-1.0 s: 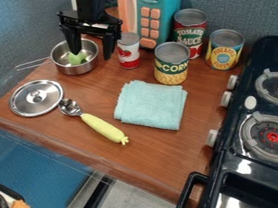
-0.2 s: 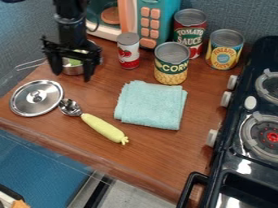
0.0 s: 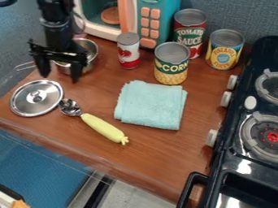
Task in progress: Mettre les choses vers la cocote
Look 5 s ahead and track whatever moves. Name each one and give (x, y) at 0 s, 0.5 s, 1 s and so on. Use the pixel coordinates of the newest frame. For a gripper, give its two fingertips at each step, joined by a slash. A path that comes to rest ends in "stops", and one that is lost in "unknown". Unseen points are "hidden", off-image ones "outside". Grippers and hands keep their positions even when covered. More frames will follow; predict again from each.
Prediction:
round steel lid: (37, 98) (37, 98) (37, 98) (37, 98) (32, 99) (34, 101) (39, 90) (49, 75) (63, 68) (75, 63) (77, 55)
black robot gripper: (45, 77)/(75, 83) (29, 82)/(59, 87) (25, 88)/(54, 94) (23, 93)/(52, 100) (24, 96)/(47, 103) (26, 99)/(39, 103) (30, 87)/(42, 90) (39, 73)/(51, 76) (54, 67)/(65, 69) (68, 61)/(78, 63) (71, 53)/(82, 54)

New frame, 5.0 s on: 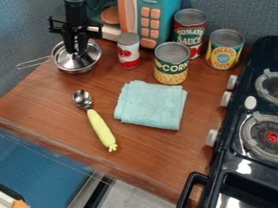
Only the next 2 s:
round steel lid: (77, 55) (80, 50) (77, 51) stops
black robot gripper: (71, 53)/(82, 54) (73, 48)/(84, 49) (69, 47)/(82, 49) (61, 49)/(85, 51) (51, 34)/(81, 36)

